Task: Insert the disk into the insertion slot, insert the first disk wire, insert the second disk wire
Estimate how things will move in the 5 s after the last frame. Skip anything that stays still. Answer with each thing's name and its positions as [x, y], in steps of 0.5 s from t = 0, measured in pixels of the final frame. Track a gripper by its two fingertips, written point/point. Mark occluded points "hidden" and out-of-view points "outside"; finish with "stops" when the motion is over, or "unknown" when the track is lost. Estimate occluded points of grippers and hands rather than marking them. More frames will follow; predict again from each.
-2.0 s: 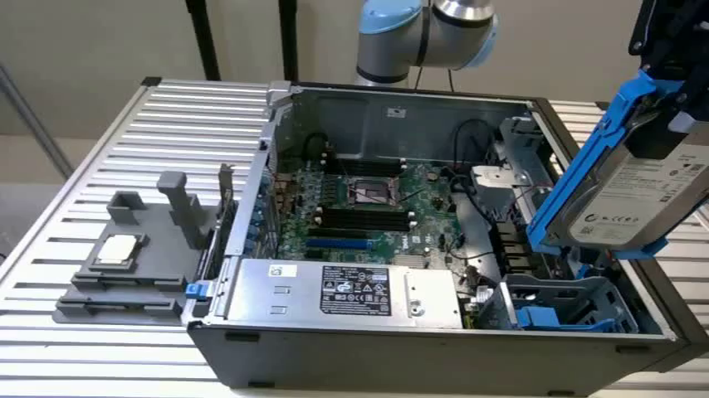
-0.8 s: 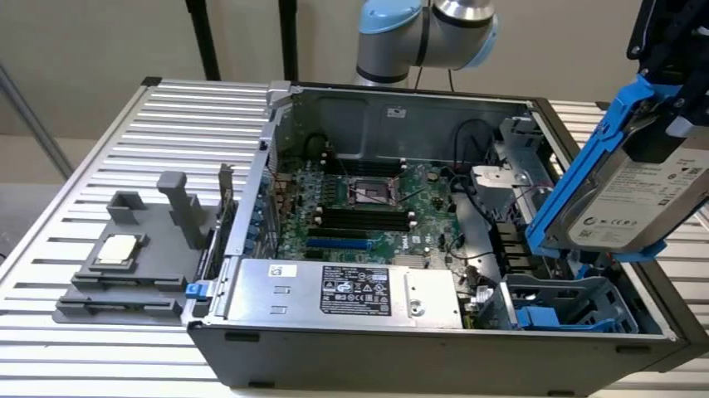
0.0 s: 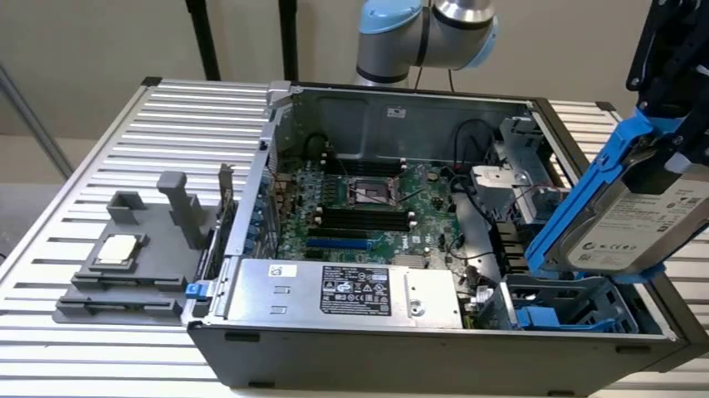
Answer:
hard disk in blue caddy: [642, 207] [639, 214] [637, 219] [637, 219] [637, 219] [636, 220] [632, 226] [626, 233] [621, 238] stops
black two-finger gripper: [641, 186]/[635, 165] [637, 195]/[631, 174] [635, 201]/[628, 180] [635, 201]/[628, 180] [635, 201]/[628, 180] [634, 203]/[627, 182] [629, 210]/[622, 189] [622, 218]/[616, 197] [617, 223]/[610, 203] stops

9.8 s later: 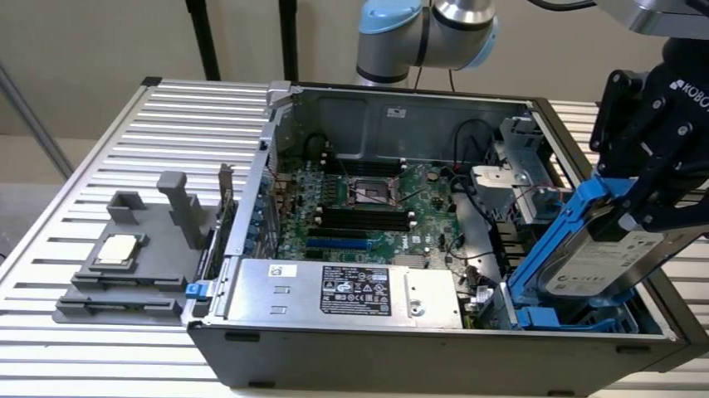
hard disk in blue caddy: [609, 248] [609, 248] [608, 248] [607, 249] [606, 250] [606, 250] [605, 251] [601, 254] [588, 272] stops
black two-finger gripper: [603, 234]/[596, 214] [602, 235]/[595, 215] [601, 236]/[594, 216] [600, 237]/[594, 217] [600, 237]/[593, 217] [599, 238]/[592, 218] [598, 239]/[592, 219] [597, 240]/[589, 218] [598, 243]/[582, 212] stops

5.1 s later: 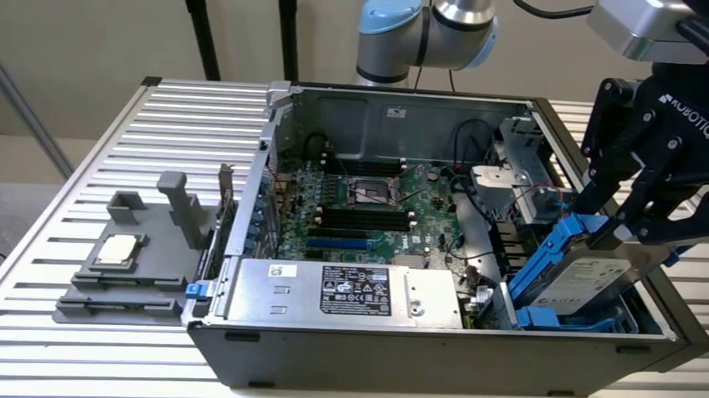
black two-finger gripper: [598, 244]/[580, 211] [597, 246]/[580, 213] [593, 249]/[578, 215] [588, 253]/[575, 219] [584, 258]/[574, 222] [582, 258]/[572, 224] [580, 258]/[572, 224] [580, 258]/[572, 224] [579, 257]/[570, 225] stops

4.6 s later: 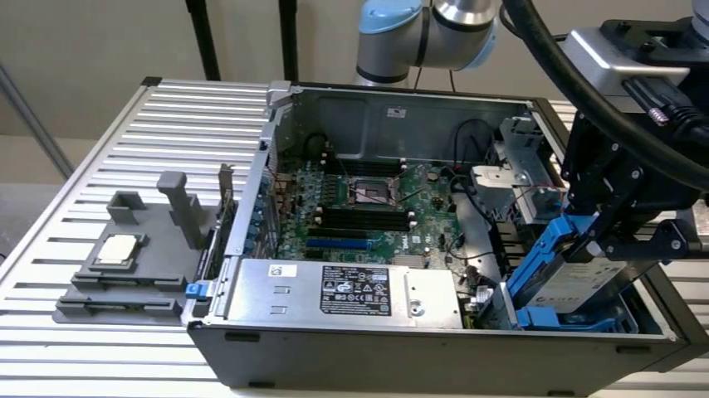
hard disk in blue caddy: [578, 274] [578, 274] [578, 274] [578, 274] [573, 279] [550, 309] [536, 327] stops
black two-finger gripper: [574, 256]/[565, 227] [574, 256]/[565, 227] [574, 256]/[565, 227] [573, 256]/[563, 226] [572, 257]/[561, 226] [573, 257]/[556, 226] [574, 258]/[554, 227] [574, 258]/[554, 227] [576, 258]/[555, 227] [578, 258]/[558, 227] [589, 260]/[568, 229]

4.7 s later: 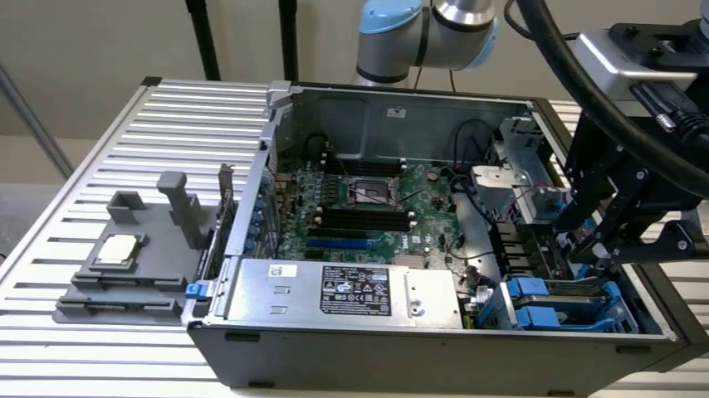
black two-finger gripper: [579, 258]/[558, 227] [596, 262]/[575, 230] [613, 267]/[592, 234] [629, 271]/[608, 238] [622, 275]/[601, 242] [610, 278]/[588, 246] [598, 274]/[579, 241] [597, 277]/[577, 237] [601, 286]/[576, 242] [608, 297]/[576, 258] [611, 299]/[578, 260]

